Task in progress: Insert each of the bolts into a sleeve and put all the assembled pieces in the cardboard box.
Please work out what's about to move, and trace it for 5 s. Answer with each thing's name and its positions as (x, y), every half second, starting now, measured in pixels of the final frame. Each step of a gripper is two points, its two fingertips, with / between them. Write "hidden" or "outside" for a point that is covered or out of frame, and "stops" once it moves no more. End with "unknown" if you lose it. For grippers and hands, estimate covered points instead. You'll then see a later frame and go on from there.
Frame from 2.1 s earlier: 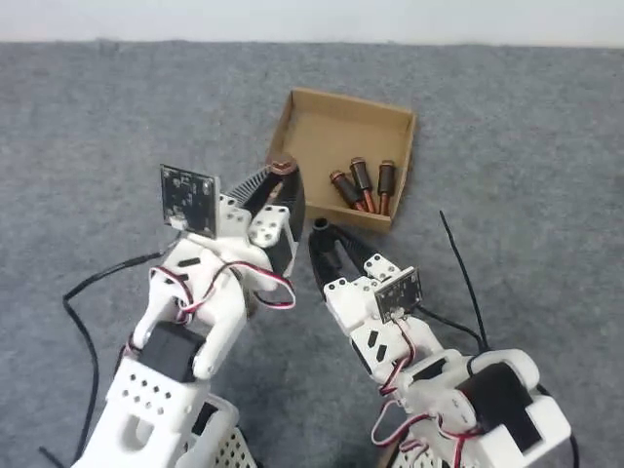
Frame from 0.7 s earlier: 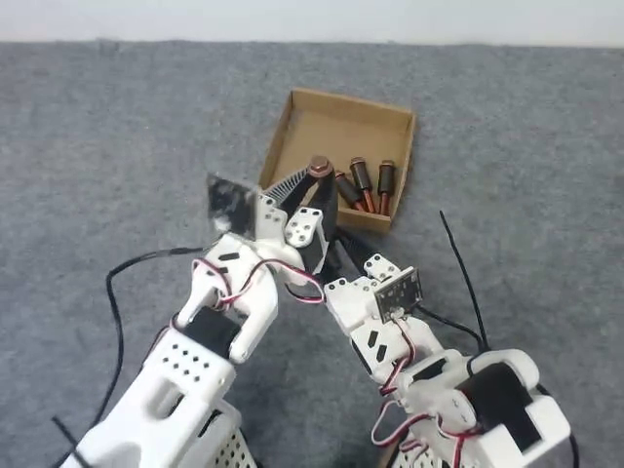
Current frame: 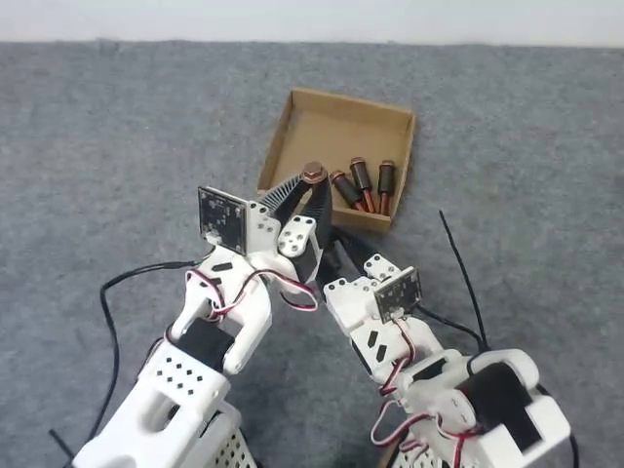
copper bolt: (315, 188) (314, 192) (321, 197) (323, 207) (324, 213) (329, 215) (337, 220) (361, 181) (344, 158) (331, 153) hidden
black sleeve: hidden hidden hidden hidden (325, 216) (329, 215) (338, 219) (361, 180) (344, 154) (329, 147) hidden
left gripper: (304, 175)/(322, 178) (302, 180)/(320, 183) (312, 186)/(328, 190) (312, 195)/(331, 202) (308, 201)/(331, 209) (282, 199)/(302, 205) (223, 193)/(231, 192) (162, 241)/(170, 239) (165, 242)/(173, 241) stops
right gripper: (313, 234)/(331, 227) (314, 230)/(331, 222) (316, 229)/(333, 221) (318, 227)/(335, 220) (320, 225)/(336, 217) (324, 223)/(341, 216) (331, 223)/(349, 216) (352, 187)/(372, 181) (335, 163)/(355, 158) (322, 157)/(340, 151) (317, 175)/(335, 169)

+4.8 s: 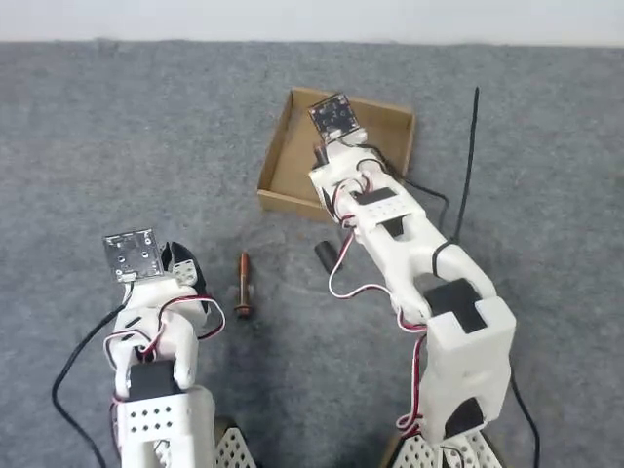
copper bolt: (326, 168) hidden (329, 182) hidden (329, 182) (329, 182) hidden (329, 182) stops
black sleeve: (323, 161) hidden hidden hidden (326, 175) (326, 175) hidden (326, 175) stops
left gripper: (167, 243)/(175, 242) (167, 243)/(175, 242) (167, 243)/(175, 242) (167, 243)/(175, 242) (167, 243)/(175, 242) (167, 243)/(175, 242) (167, 243)/(175, 242) (168, 243)/(176, 242) (172, 247)/(180, 245) (175, 237)/(191, 236) (218, 250)/(240, 250)
right gripper: (317, 170)/(334, 163) (318, 176)/(338, 168) (320, 196)/(343, 186) (320, 237)/(343, 226) (316, 253)/(342, 242) (320, 258)/(339, 250) (336, 256)/(353, 249) (380, 275)/(398, 271) (420, 287)/(439, 285) (427, 289)/(447, 287) (427, 289)/(447, 287)

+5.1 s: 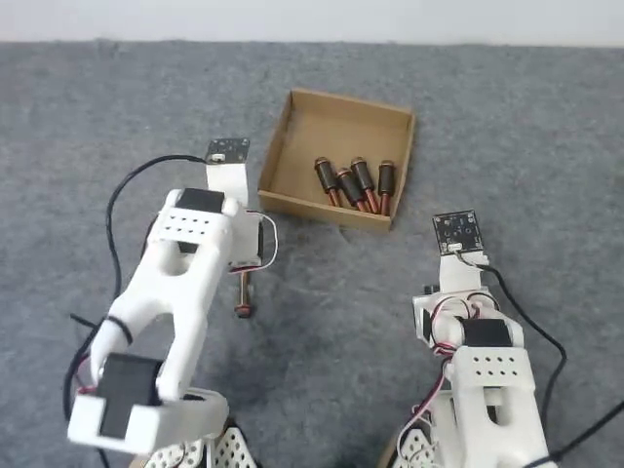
copper bolt: (244, 286) (250, 286) (254, 285) (254, 285) (253, 286) (271, 290) (289, 295) (299, 297) (299, 296) (299, 296) hidden
left gripper: (229, 254)/(252, 254) (236, 270)/(253, 270) (243, 271)/(261, 271) (241, 275)/(261, 276) (245, 289)/(262, 290) (255, 280)/(272, 284) (266, 271)/(282, 279) (272, 271)/(288, 280) (271, 285)/(288, 291) (271, 299)/(289, 302) (279, 307)/(296, 310)

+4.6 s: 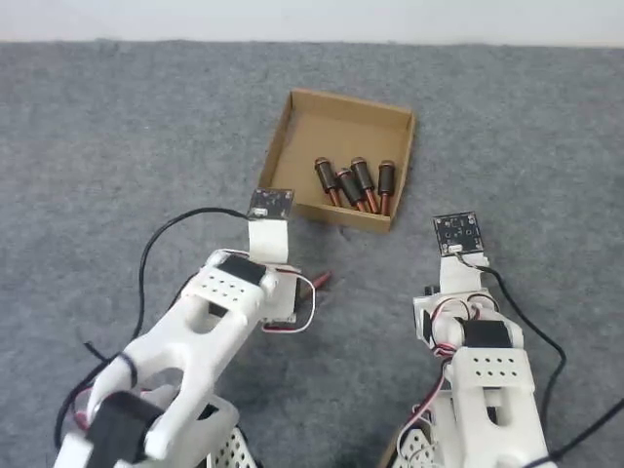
copper bolt: (299, 295) hidden hidden hidden (292, 259) (292, 256) (292, 256) (292, 252) (291, 240) (291, 234) (289, 235)
left gripper: (271, 302)/(289, 304) (281, 309)/(298, 312) (291, 315)/(306, 320) (283, 295)/(300, 298) (269, 261)/(290, 262) (275, 249)/(301, 251) (266, 262)/(287, 263) (268, 252)/(289, 251) (269, 234)/(290, 230) (270, 226)/(288, 219) (272, 229)/(292, 219)

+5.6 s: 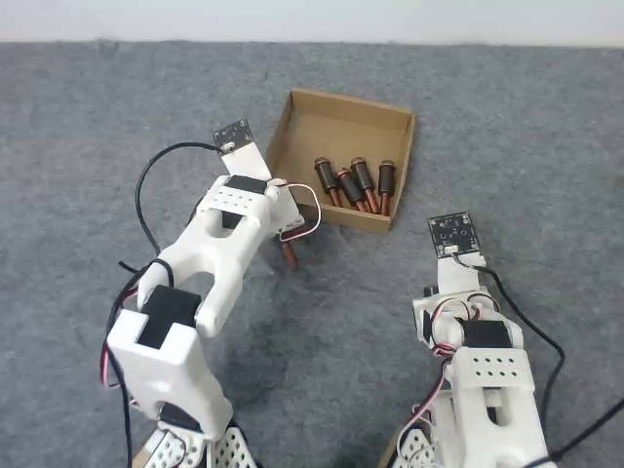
copper bolt: (281, 240) (264, 254) (262, 256) (256, 254) (231, 258) (202, 264) (202, 264) (202, 262) (202, 259) (203, 256) (235, 213)
black sleeve: hidden hidden hidden hidden (437, 229) (417, 194) (374, 181) (360, 201) (345, 220) (331, 240) (330, 241)
left gripper: (270, 225)/(293, 214) (258, 230)/(276, 230) (257, 228)/(278, 230) (249, 225)/(267, 225) (220, 232)/(237, 231) (189, 240)/(206, 236) (189, 240)/(206, 236) (189, 239)/(206, 235) (189, 237)/(206, 233) (189, 236)/(206, 232) (224, 196)/(241, 193)
right gripper: (426, 290)/(446, 288) (426, 290)/(446, 288) (426, 290)/(446, 288) (426, 288)/(446, 286) (426, 235)/(446, 232) (408, 199)/(427, 195) (365, 188)/(385, 180) (350, 207)/(370, 199) (335, 226)/(355, 217) (321, 245)/(340, 236) (320, 246)/(339, 237)

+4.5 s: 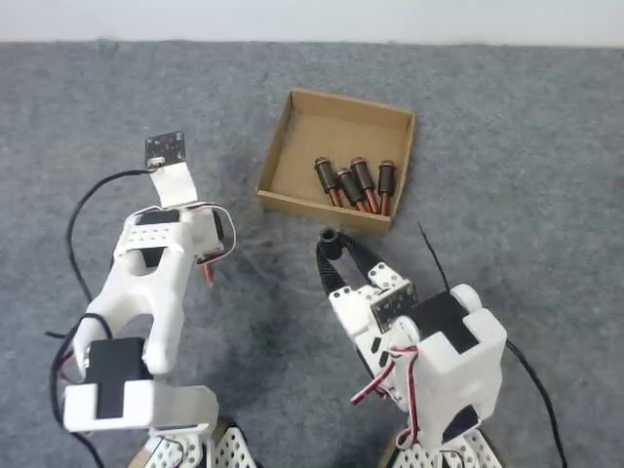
copper bolt: (203, 256) (235, 213) (268, 170) (302, 184) (318, 202) (317, 207) (314, 208) (310, 210) (312, 225) (315, 240) (321, 242)
black sleeve: (331, 240) (330, 241) (329, 242) (322, 246) hidden hidden hidden hidden hidden (317, 246) (321, 245)
left gripper: (189, 236)/(206, 232) (224, 196)/(241, 193) (258, 155)/(276, 155) (293, 171)/(311, 174) (310, 189)/(326, 194) (308, 194)/(325, 198) (304, 196)/(321, 199) (299, 198)/(317, 201) (302, 213)/(320, 216) (305, 227)/(323, 232) (311, 228)/(344, 235)

